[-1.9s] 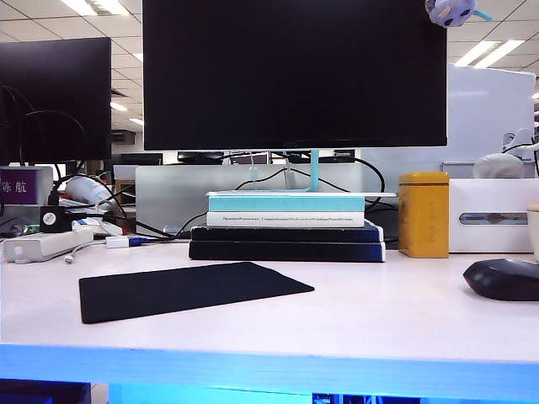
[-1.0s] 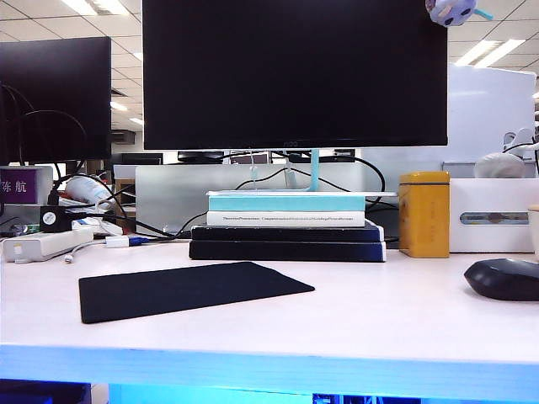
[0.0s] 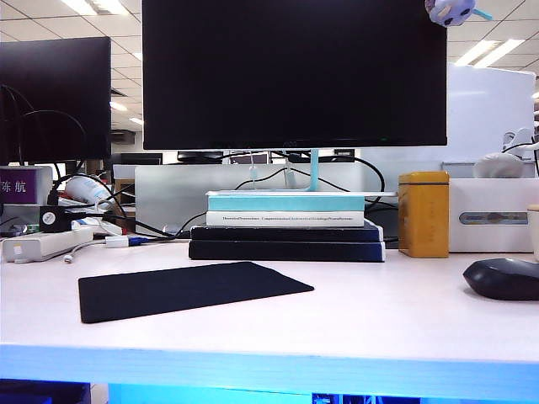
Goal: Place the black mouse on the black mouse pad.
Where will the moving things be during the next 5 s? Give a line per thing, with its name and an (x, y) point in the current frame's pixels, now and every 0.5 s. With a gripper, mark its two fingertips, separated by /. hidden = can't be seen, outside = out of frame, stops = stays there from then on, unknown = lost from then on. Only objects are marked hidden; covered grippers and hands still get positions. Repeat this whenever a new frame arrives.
robot's right gripper: outside (505, 25)/(506, 25) (490, 113)/(494, 113) (526, 158)/(527, 162) outside/(531, 194) (535, 251)/(515, 247) (525, 269)/(503, 258) (532, 285)/(507, 275) outside/(513, 284) outside/(513, 289) (531, 300)/(506, 289)

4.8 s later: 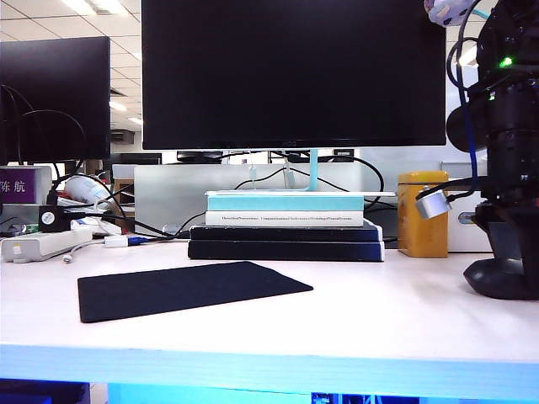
black computer mouse: (508, 279) (509, 279) (505, 263) (470, 230) (366, 195) (256, 202) (202, 234) (199, 265) (189, 269) stops
robot's right gripper: (534, 300)/(506, 288) (532, 299)/(512, 292) (535, 299)/(521, 293) (482, 243)/(483, 236) (351, 204)/(367, 194) (241, 212)/(266, 201) (176, 254)/(208, 239) (178, 281)/(211, 266) (148, 237)/(192, 222) (217, 8)/(218, 7) outside

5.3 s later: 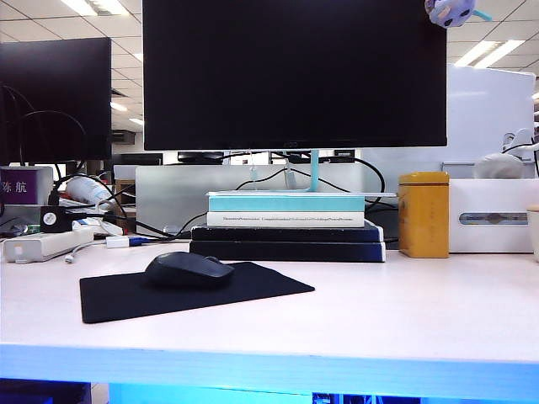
robot's right gripper: outside outside (392, 36)/(395, 36) (419, 203)/(422, 202) (442, 254)/(445, 253) (529, 235)/(533, 234) outside outside stops

